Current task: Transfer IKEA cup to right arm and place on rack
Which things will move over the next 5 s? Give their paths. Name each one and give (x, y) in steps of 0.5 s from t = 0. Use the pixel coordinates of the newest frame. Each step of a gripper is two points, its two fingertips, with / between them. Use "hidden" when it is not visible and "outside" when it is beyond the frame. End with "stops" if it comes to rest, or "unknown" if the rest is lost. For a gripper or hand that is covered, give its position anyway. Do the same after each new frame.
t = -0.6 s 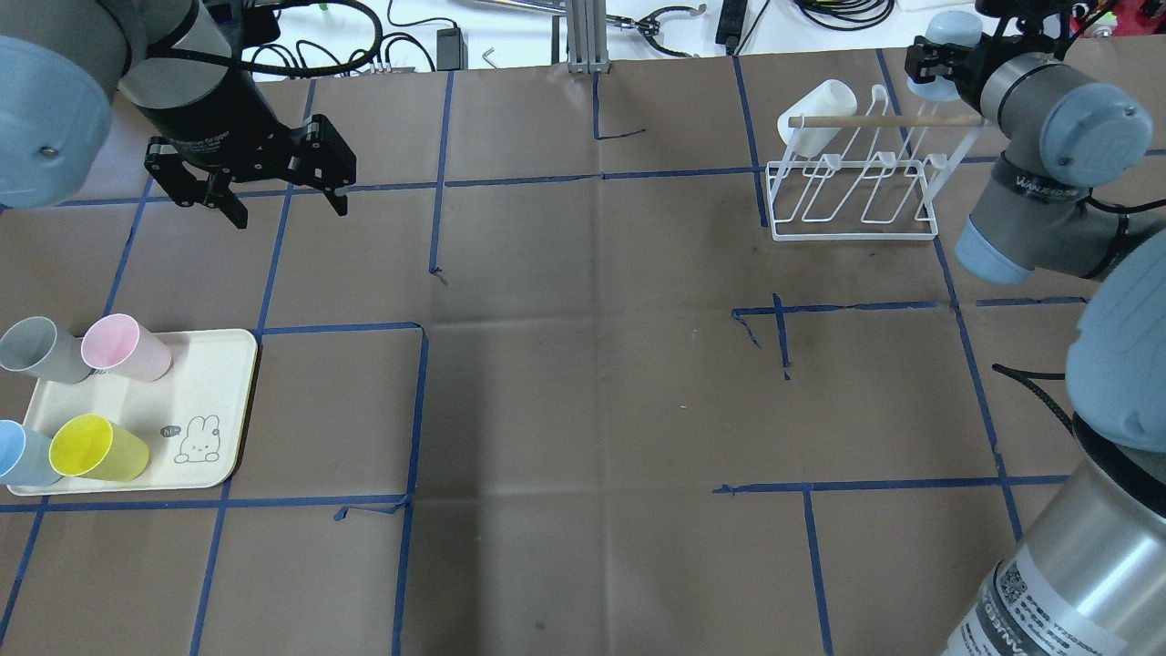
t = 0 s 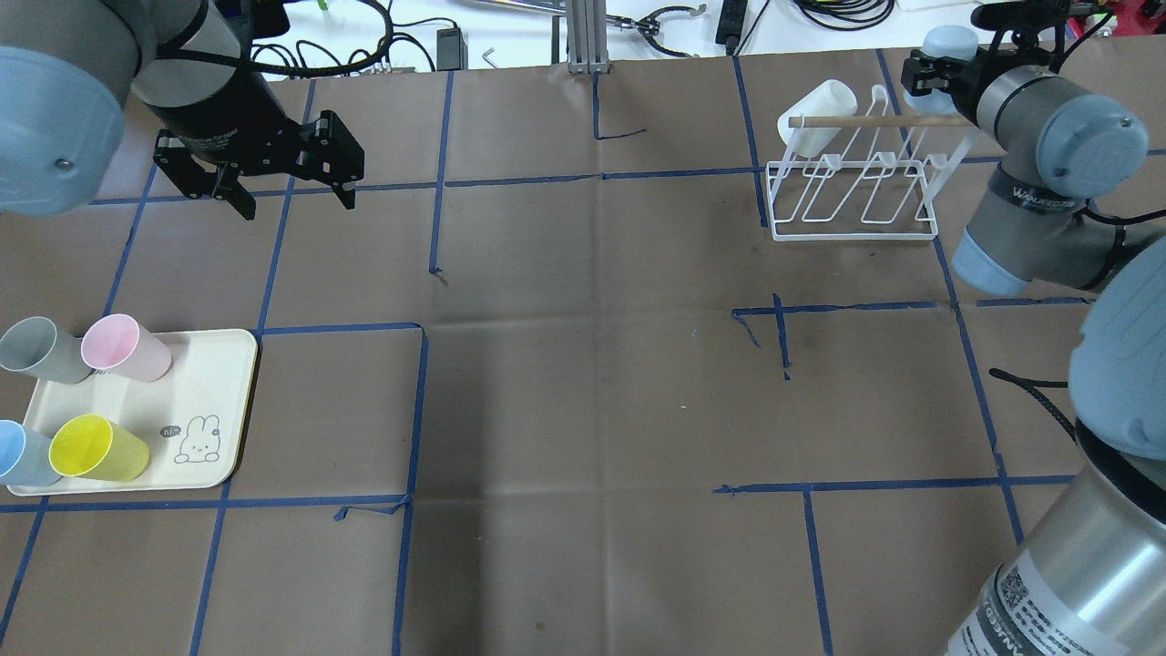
light blue cup: (942, 67) (928, 88) (914, 109) (911, 115) (911, 115) (911, 115) hidden hidden hidden hidden hidden
robot's left gripper: (256, 212)/(347, 202) (253, 215)/(344, 209) (255, 218)/(345, 212) (258, 218)/(348, 212) (258, 218)/(348, 212) (259, 218)/(349, 212) (258, 224)/(348, 219) (258, 231)/(348, 225) stops
robot's right gripper: (916, 56)/(967, 52) (909, 62)/(979, 58) (915, 51)/(986, 47) outside (895, 10)/(975, 4) (807, 75)/(889, 71) (779, 177)/(876, 179) (795, 232)/(901, 235) (789, 239)/(892, 242) (788, 246)/(890, 248) (788, 251)/(889, 253)

